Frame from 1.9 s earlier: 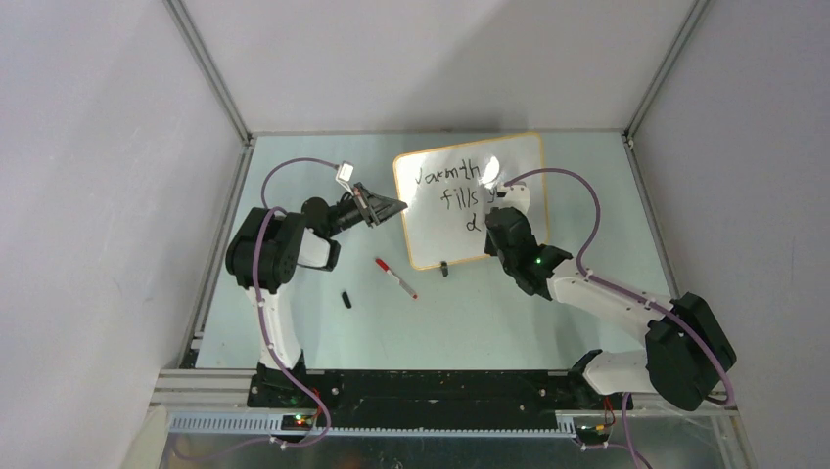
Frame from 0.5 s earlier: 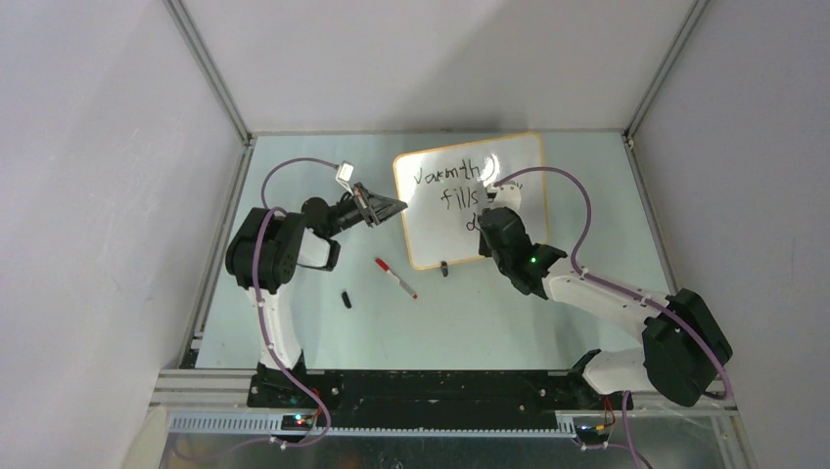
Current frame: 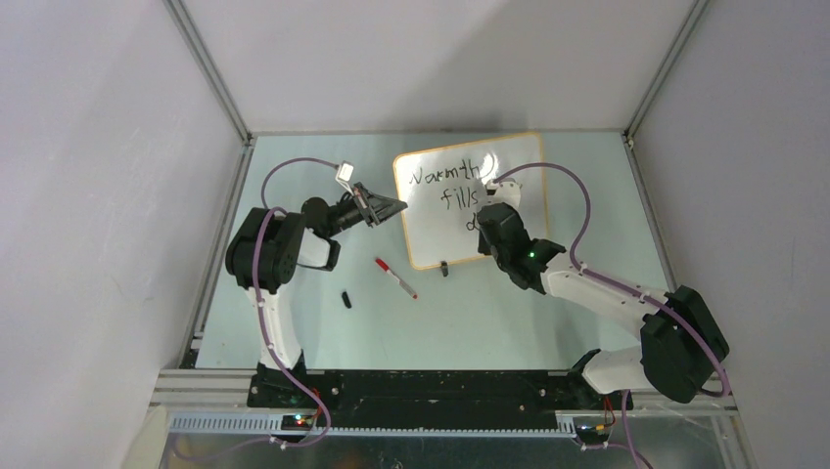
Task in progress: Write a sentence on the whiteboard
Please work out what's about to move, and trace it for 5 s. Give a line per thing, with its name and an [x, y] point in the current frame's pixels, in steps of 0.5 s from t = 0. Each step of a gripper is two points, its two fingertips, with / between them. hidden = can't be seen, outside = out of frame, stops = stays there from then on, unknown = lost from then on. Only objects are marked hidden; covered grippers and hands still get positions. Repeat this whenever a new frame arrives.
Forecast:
robot's right gripper: [486, 231]/[488, 231] [487, 234]/[489, 234] [491, 234]/[493, 235] [493, 232]/[495, 232] [492, 228]/[494, 228] [493, 230]/[495, 230] [496, 234]/[498, 234] [494, 227]/[497, 227] stops

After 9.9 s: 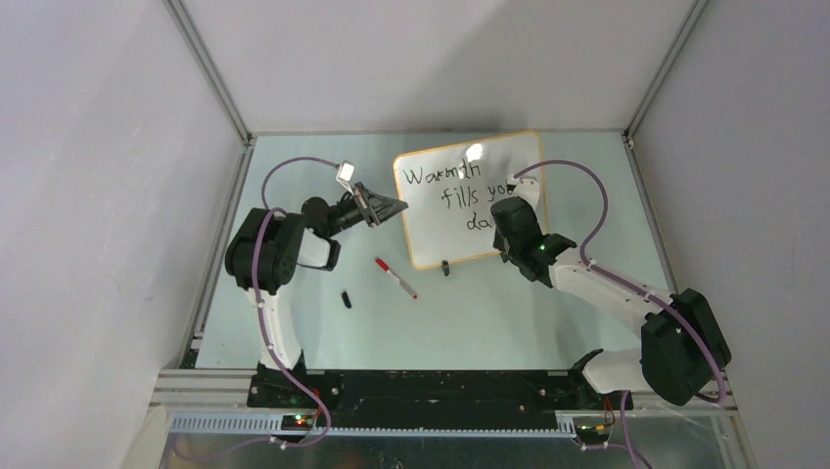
robot's left gripper: [407, 203]/[407, 203] [407, 203]/[407, 203] [407, 203]/[407, 203] [407, 203]/[407, 203] [405, 205]/[407, 206] [385, 214]/[392, 217] [321, 236]/[349, 221] [313, 279]/[333, 265] [330, 293]/[345, 285] [337, 297]/[352, 290] [340, 298]/[343, 297]

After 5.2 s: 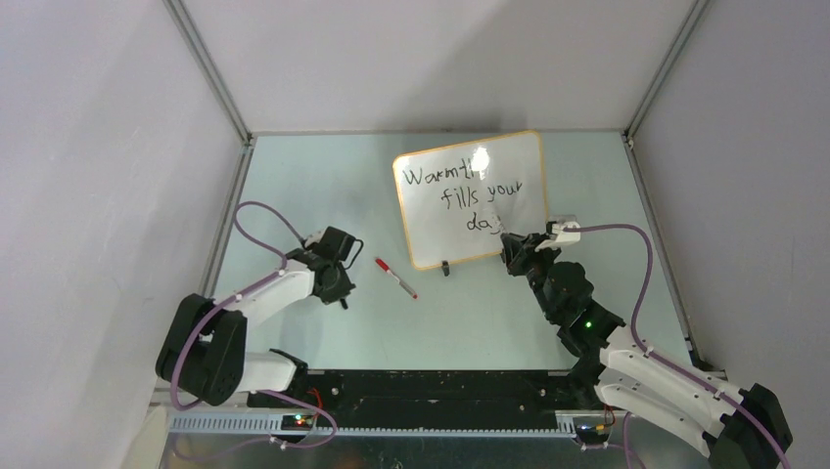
black marker: [504, 236] [457, 263] [421, 281] [414, 275] [411, 272] [410, 272] [410, 273] [410, 273] [409, 272] stops
black marker cap: [342, 301] [359, 273] [373, 254] [379, 253] stops
robot's left gripper: [342, 296]/[342, 296] [353, 265]/[353, 265] [370, 250]/[370, 250] [377, 251]/[377, 251] stops
robot's right gripper: [505, 234]/[507, 234] [453, 263]/[455, 261] [428, 288]/[430, 286] [421, 275]/[423, 273] [416, 275]/[417, 273] [415, 275]/[417, 273] [415, 276]/[416, 274] [415, 277]/[417, 275] [415, 275]/[417, 274] stops

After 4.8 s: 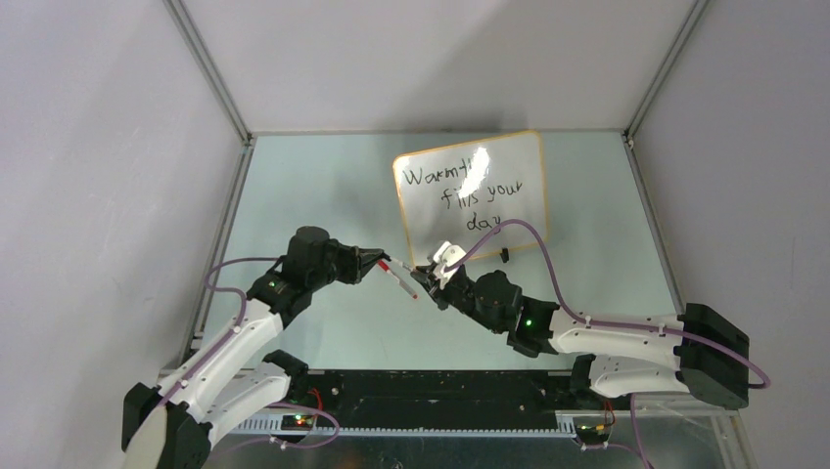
black marker: [406, 268] [406, 267] [404, 266] [396, 265] [386, 270] [371, 286] [350, 295] [359, 284] stops
black marker cap: [383, 255] [384, 254] [384, 252] [376, 250] [367, 255] [351, 272] [334, 279] [346, 266] stops
robot's left gripper: [381, 253]/[381, 253] [382, 251]/[382, 251] [384, 251]/[384, 251] [376, 250]/[376, 250] [370, 250]/[370, 250] [348, 268]/[348, 268] [330, 276]/[330, 276] [331, 263]/[341, 256] [313, 249]/[344, 232] [275, 247]/[309, 232] [256, 231]/[290, 216]
robot's right gripper: [413, 270]/[415, 269] [413, 271]/[415, 269] [411, 268]/[413, 266] [395, 262]/[396, 261] [388, 261]/[389, 259] [371, 283]/[392, 259] [389, 278]/[411, 256] [440, 245]/[465, 234] [555, 225]/[584, 232] [552, 250]/[588, 254] [550, 228]/[586, 233]

